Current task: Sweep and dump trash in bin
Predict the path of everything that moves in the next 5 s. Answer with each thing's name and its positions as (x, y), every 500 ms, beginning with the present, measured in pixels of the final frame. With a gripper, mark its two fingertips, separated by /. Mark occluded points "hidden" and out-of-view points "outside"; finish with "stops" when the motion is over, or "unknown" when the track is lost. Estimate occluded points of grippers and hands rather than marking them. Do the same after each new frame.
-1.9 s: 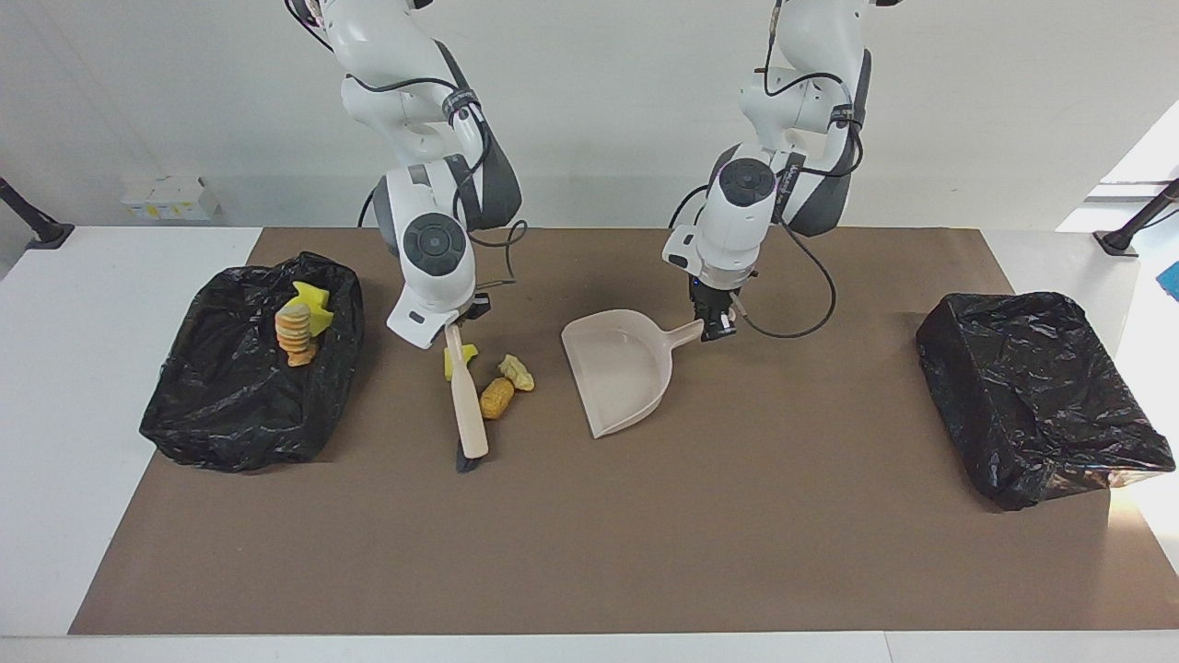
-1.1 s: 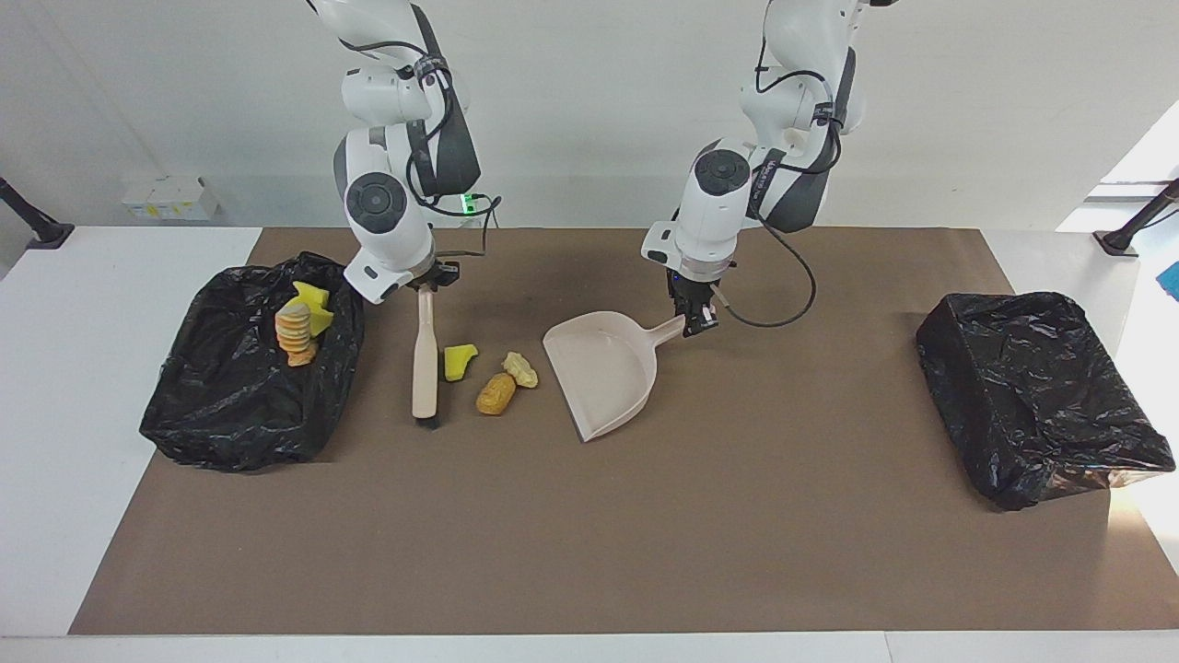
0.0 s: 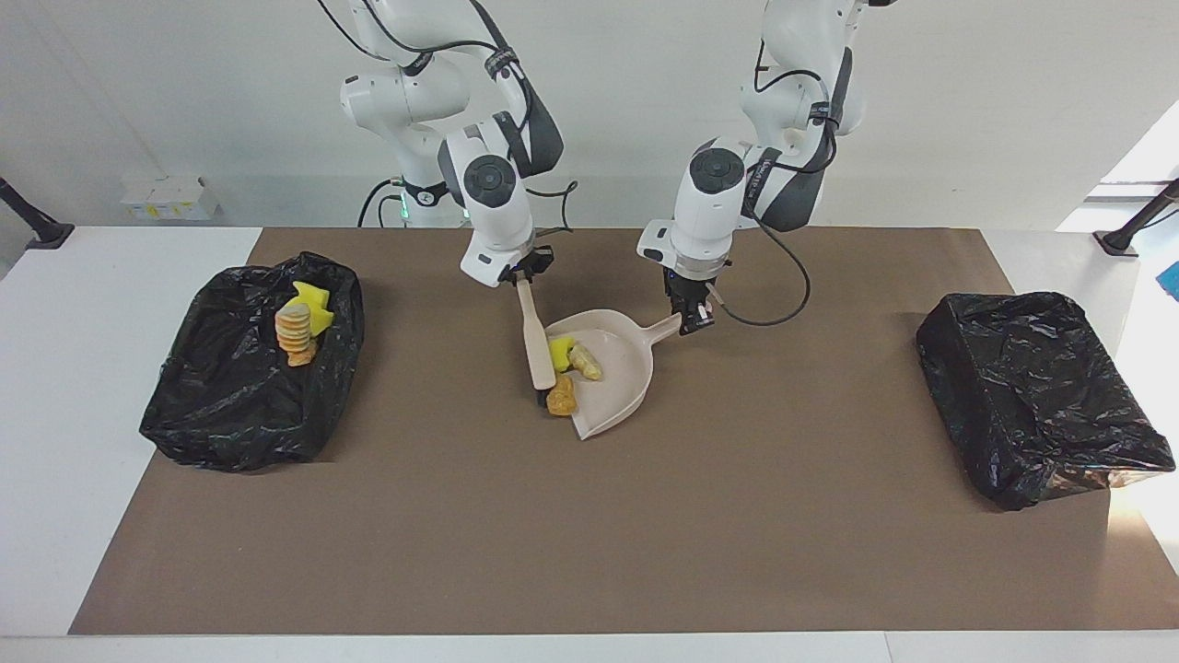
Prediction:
beige hand brush: (534, 341) (569, 323) (539, 300) (548, 269) (591, 251) (617, 257) (623, 260) stops
beige dustpan: (602, 367) (606, 370) (624, 386) (652, 390) (733, 380) (845, 361) (958, 334) (1048, 329) (1090, 339) (1116, 318) (1087, 308)
yellow sponge piece: (560, 352) (603, 344) (615, 356) (645, 357) (721, 343) (827, 324) (937, 300) (1024, 297) (1034, 320) (1020, 333) (1026, 333)
pale ginger-shaped food piece: (584, 361) (628, 357) (646, 377) (675, 380) (753, 368) (863, 350) (975, 323) (1063, 317) (1051, 341) (1008, 359) (1004, 361)
brown potato: (560, 396) (621, 390) (641, 403) (670, 411) (754, 403) (868, 385) (982, 357) (1070, 351) (1054, 377) (1017, 394) (1017, 394)
robot's left gripper: (676, 320)/(684, 333) (677, 325)/(685, 338) (700, 348)/(707, 362) (736, 356)/(744, 371) (813, 344)/(822, 361) (944, 322)/(955, 339) (1059, 290)/(1072, 307) (1161, 277)/(1177, 292) outside outside outside
robot's right gripper: (517, 283)/(529, 280) (548, 270)/(560, 265) (511, 241)/(525, 238) (524, 212)/(537, 210) (583, 195)/(596, 194) (604, 207)/(615, 207) (615, 206)/(627, 206) (614, 210)/(626, 210) (610, 219)/(621, 218) (610, 220)/(626, 219) (606, 220)/(635, 218)

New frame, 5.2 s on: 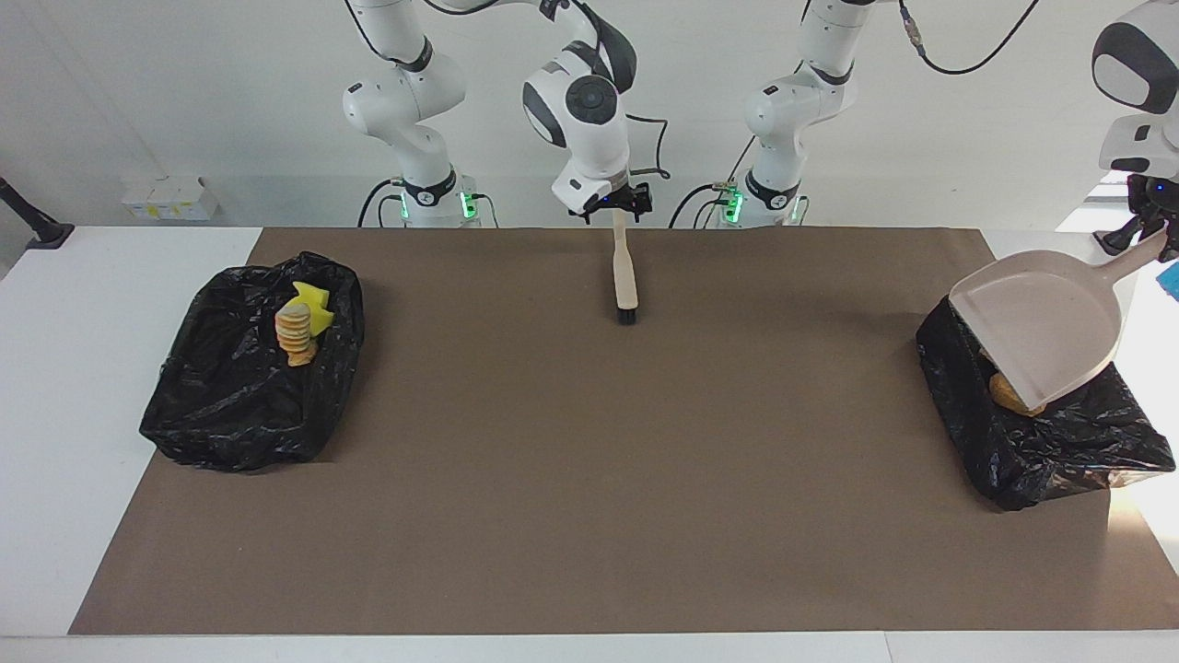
beige dustpan: (1044, 322) (956, 367) (864, 421) (758, 466) (664, 469) (629, 460) stops
robot's left gripper: (1147, 239)/(1164, 255) (1025, 281)/(1045, 294) (899, 329)/(921, 338) (768, 373)/(789, 378) (653, 384)/(672, 387) (619, 372)/(643, 373) (662, 364)/(715, 362) (769, 375)/(827, 371) (860, 326)/(922, 328) (863, 314)/(926, 316) (882, 310)/(943, 309)
robot's right gripper: (590, 221)/(633, 219) (512, 205)/(561, 207) (437, 205)/(491, 211) (406, 210)/(463, 218) (393, 206)/(451, 214) (362, 211)/(422, 216) (317, 219)/(382, 223) (295, 224)/(361, 230) (296, 220)/(362, 226) stops

